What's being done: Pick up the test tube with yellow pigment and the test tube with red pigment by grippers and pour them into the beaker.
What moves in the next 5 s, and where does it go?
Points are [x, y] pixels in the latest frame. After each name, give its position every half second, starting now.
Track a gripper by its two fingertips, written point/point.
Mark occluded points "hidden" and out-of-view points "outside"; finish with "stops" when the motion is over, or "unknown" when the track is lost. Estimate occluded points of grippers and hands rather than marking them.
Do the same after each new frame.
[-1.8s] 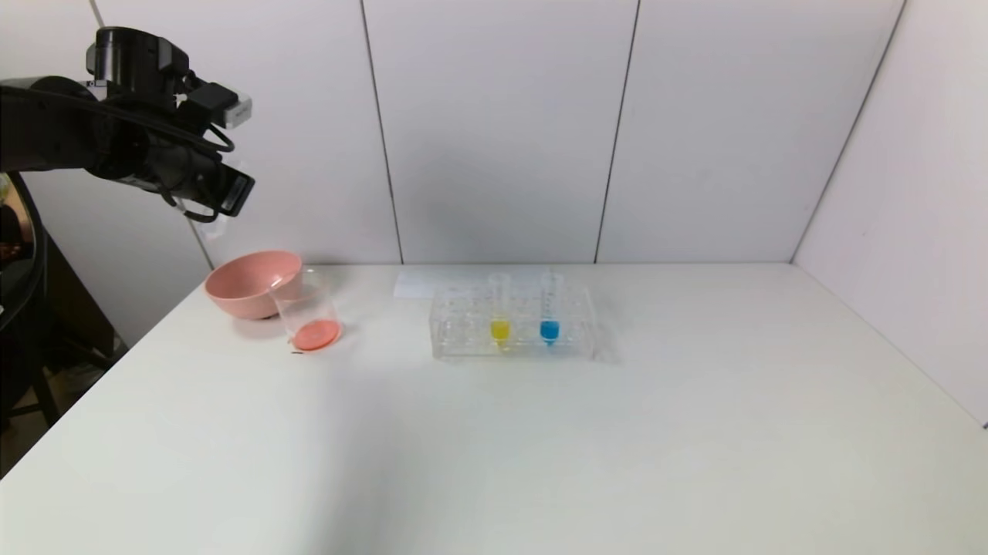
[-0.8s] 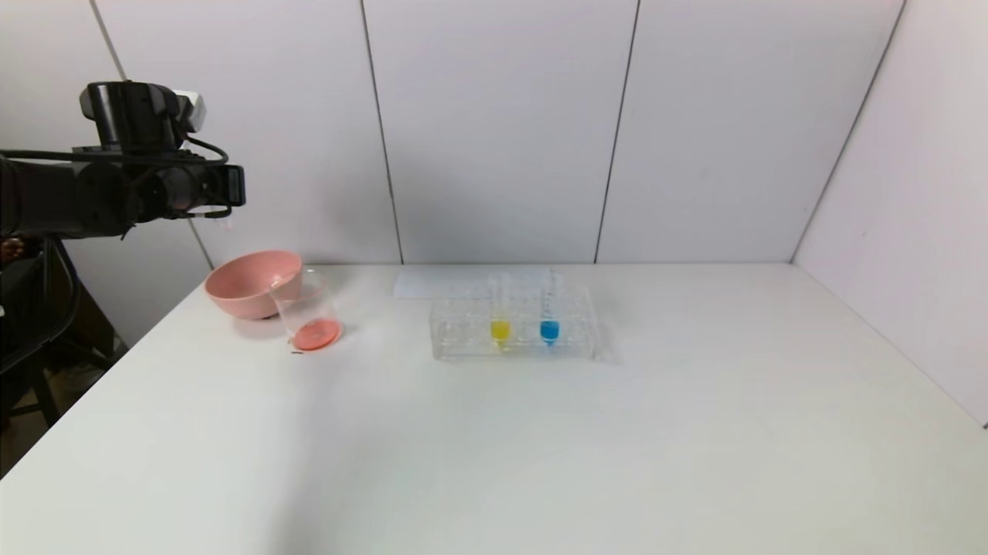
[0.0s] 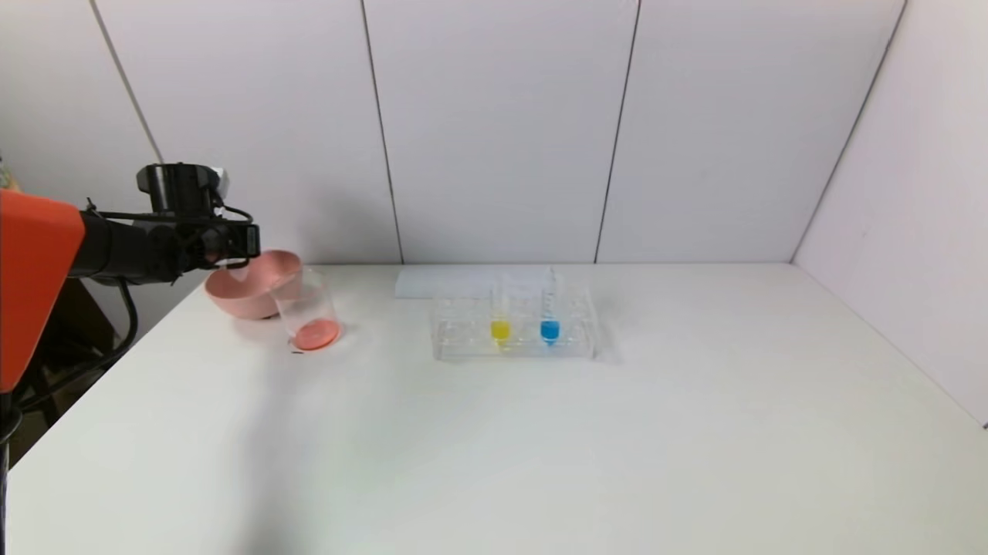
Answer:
empty clear test tube: [235, 247] [242, 258] [250, 270] [257, 279] [259, 282] [259, 282] [259, 282] [259, 282] hidden hidden hidden
robot's left gripper: [228, 237]/[243, 237] [234, 254]/[248, 254] [223, 255]/[252, 255] [200, 250]/[262, 249] [186, 217]/[252, 216] [215, 192]/[284, 192] [229, 189]/[303, 190] [243, 205]/[323, 207] [245, 241]/[327, 250] [268, 276]/[339, 300] [309, 290]/[370, 320]

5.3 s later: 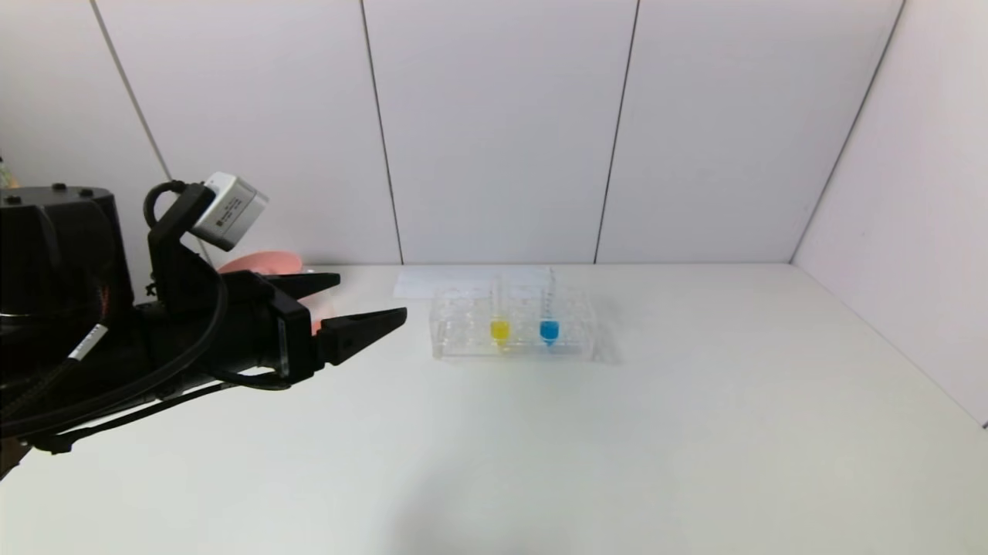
robot's left gripper: [332, 283]/[392, 312] [391, 272]/[448, 297] [427, 276]/[485, 298] [455, 281]/[515, 300] [468, 287]/[526, 305] stops

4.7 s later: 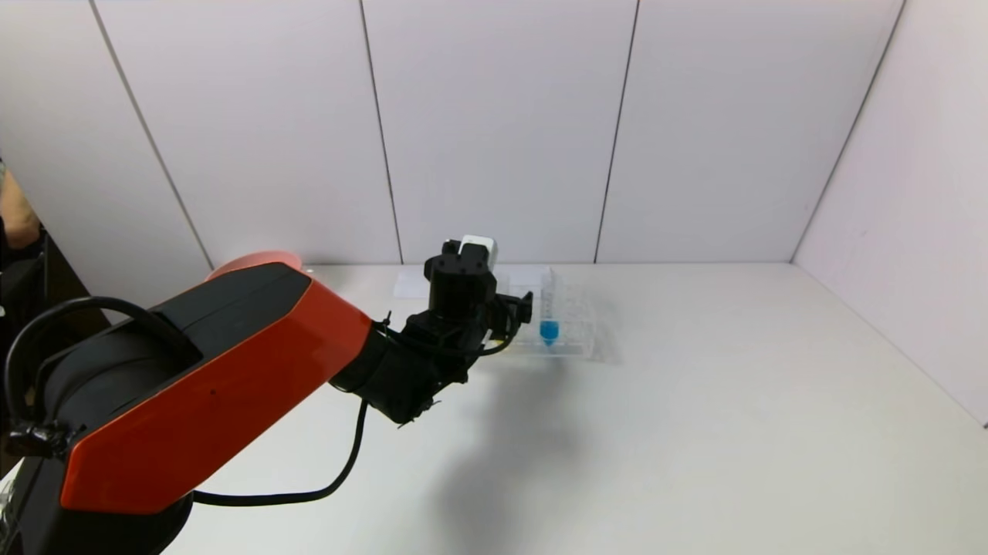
test tube with yellow pigment: [500, 311] [500, 311] [500, 311] [500, 308] [502, 291] [503, 280] [503, 271] [499, 263] [447, 241] [392, 217] [331, 210]
robot's left gripper: [469, 285]/[528, 295] [478, 292]/[522, 300] [494, 294]/[509, 297] [496, 290]/[511, 293] [497, 277]/[513, 280] [501, 265]/[517, 267] [500, 255]/[516, 258] [495, 247]/[512, 250] [474, 225]/[492, 227] [407, 198]/[426, 200] [315, 181]/[335, 182]

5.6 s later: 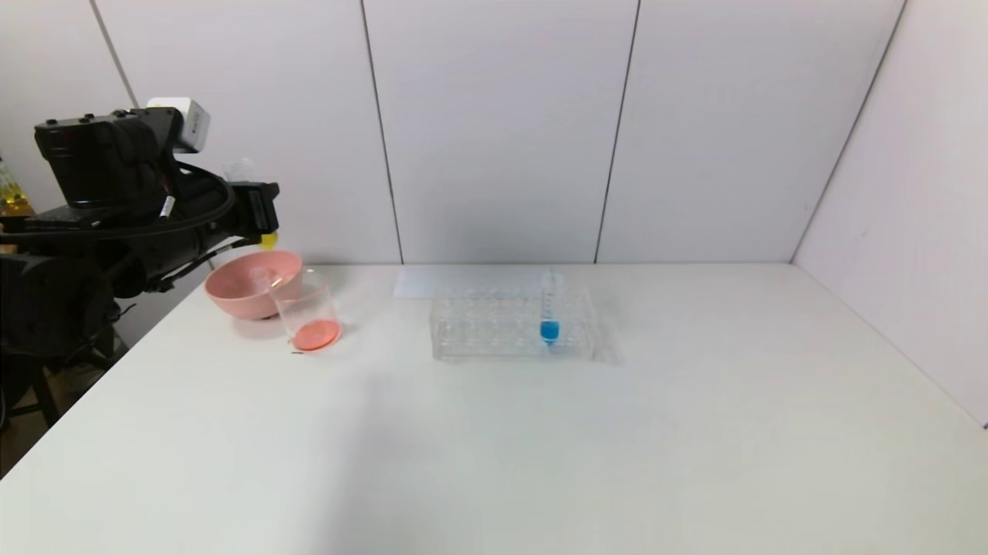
test tube with yellow pigment: [255, 207] [217, 214] [185, 227] [197, 238] [208, 250] [218, 259] [223, 265] [228, 270] [231, 275] stops
robot's left gripper: [253, 188]/[272, 188] [215, 195]/[235, 194] [183, 211]/[203, 210] [199, 220]/[217, 221] [207, 233]/[225, 234] [220, 242]/[237, 245] [225, 250]/[242, 254] [231, 253]/[248, 258] [236, 254]/[252, 260] [240, 260]/[255, 267] [238, 263]/[253, 271]

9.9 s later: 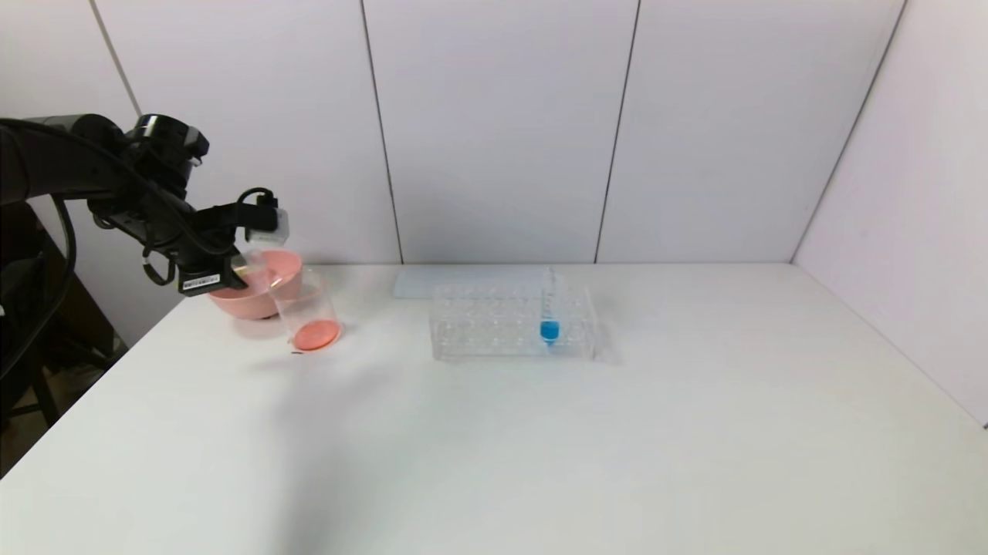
test tube with yellow pigment: [224, 273] [228, 271] [230, 270] [233, 268] [235, 267] [236, 266] [236, 264] stops

